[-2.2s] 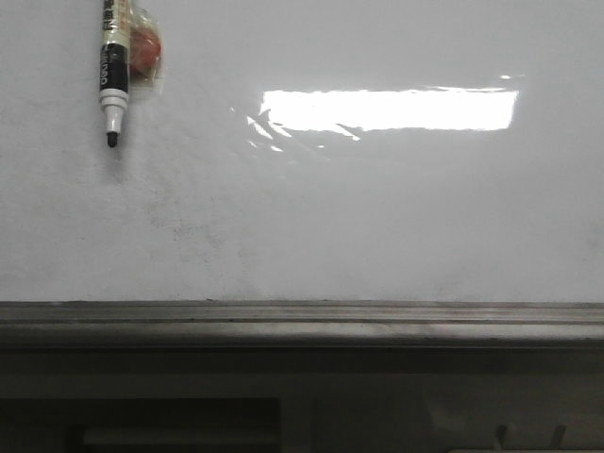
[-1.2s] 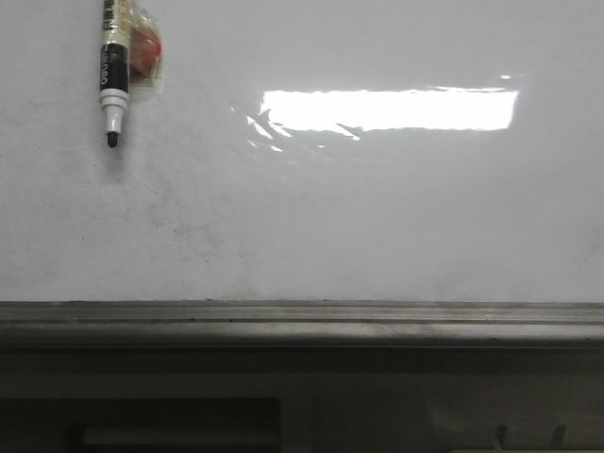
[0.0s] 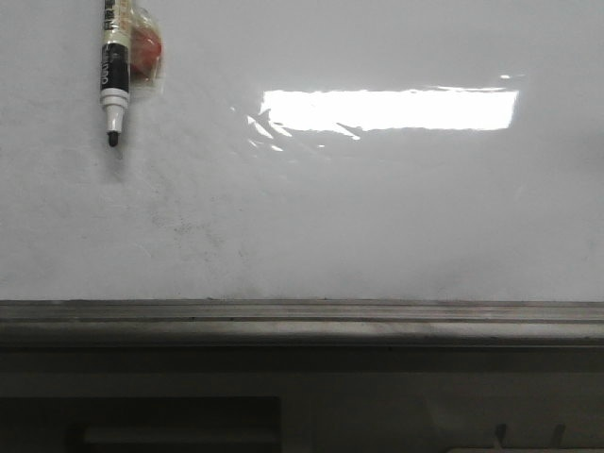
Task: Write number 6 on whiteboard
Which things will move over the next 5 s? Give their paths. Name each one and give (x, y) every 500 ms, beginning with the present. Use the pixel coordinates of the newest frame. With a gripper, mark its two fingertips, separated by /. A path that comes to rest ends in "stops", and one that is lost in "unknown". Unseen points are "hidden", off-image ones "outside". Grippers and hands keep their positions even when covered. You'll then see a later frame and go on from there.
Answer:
black marker with red magnet: (124, 57) (124, 57) (124, 57) (134, 66) (161, 88) (183, 103) (192, 108) (200, 110) (282, 69) (395, 8) (410, 59)
left gripper: outside outside outside (152, 100)/(125, 103) (144, 158)/(129, 136) (144, 198)/(136, 159) (152, 203)/(142, 164) (158, 187)/(140, 137) (165, 170)/(134, 99) outside outside
right gripper: outside outside outside outside outside (457, 37)/(475, 63) (271, 34)/(301, 64) (221, 35)/(265, 73) (234, 36)/(277, 74) outside outside

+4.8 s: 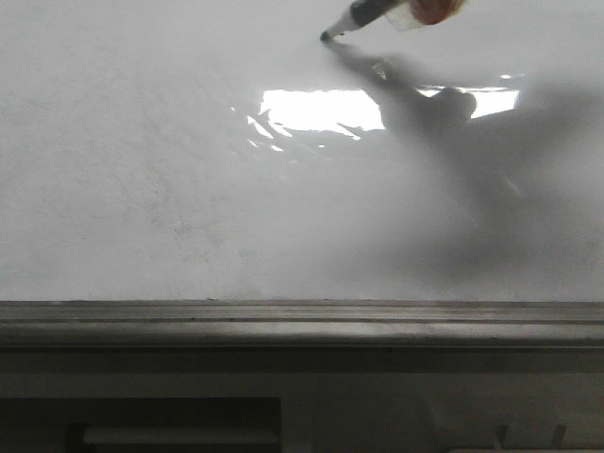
black marker with red magnet: (401, 9) (423, 134) (347, 79) (292, 13) (271, 21) (297, 26) (291, 24) (238, 22) (34, 26) (57, 64) (53, 72)
left gripper: outside outside outside outside outside (294, 75)/(290, 31) (283, 79)/(269, 51) (237, 68)/(220, 51) (57, 43)/(31, 58) (74, 105)/(49, 115) (66, 100)/(40, 113)
right gripper: outside (444, 93)/(472, 111) (368, 36)/(400, 59) outside outside outside outside outside outside outside outside

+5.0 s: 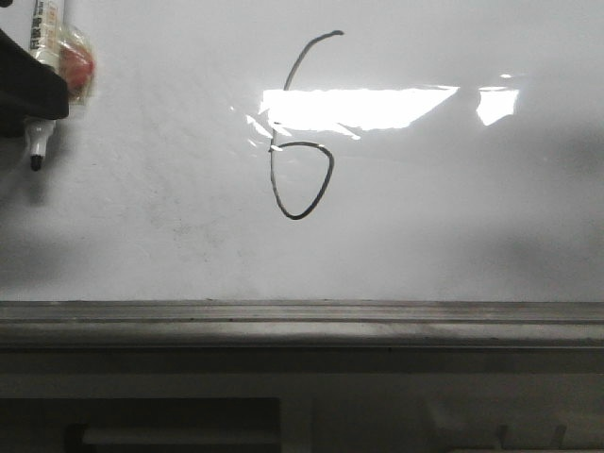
left gripper: (66, 100)/(40, 113) (68, 17)/(40, 11) outside outside outside outside outside outside outside outside outside

